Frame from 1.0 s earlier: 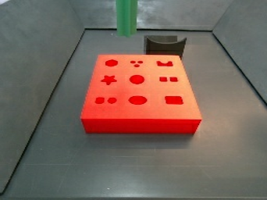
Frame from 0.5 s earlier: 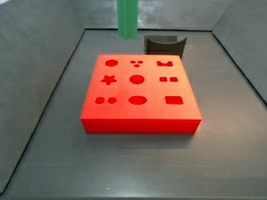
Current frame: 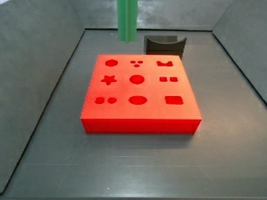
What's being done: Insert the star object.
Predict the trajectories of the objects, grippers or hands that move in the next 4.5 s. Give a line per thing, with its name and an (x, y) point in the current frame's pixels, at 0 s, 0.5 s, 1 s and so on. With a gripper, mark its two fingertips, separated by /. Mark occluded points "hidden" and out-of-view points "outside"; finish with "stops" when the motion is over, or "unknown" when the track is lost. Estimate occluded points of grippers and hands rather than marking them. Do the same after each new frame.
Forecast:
green star-shaped peg: (127, 6) (123, 23) (113, 30) (111, 45) (111, 45) (108, 47) (108, 56) (109, 63) (111, 68) (111, 71)
gripper: outside outside (121, 10)/(101, 12) (119, 28)/(100, 29) (120, 28)/(101, 29) (116, 30)/(97, 31) (116, 41)/(98, 42) (118, 50)/(100, 51) (120, 53)/(102, 55) (119, 56)/(102, 57)

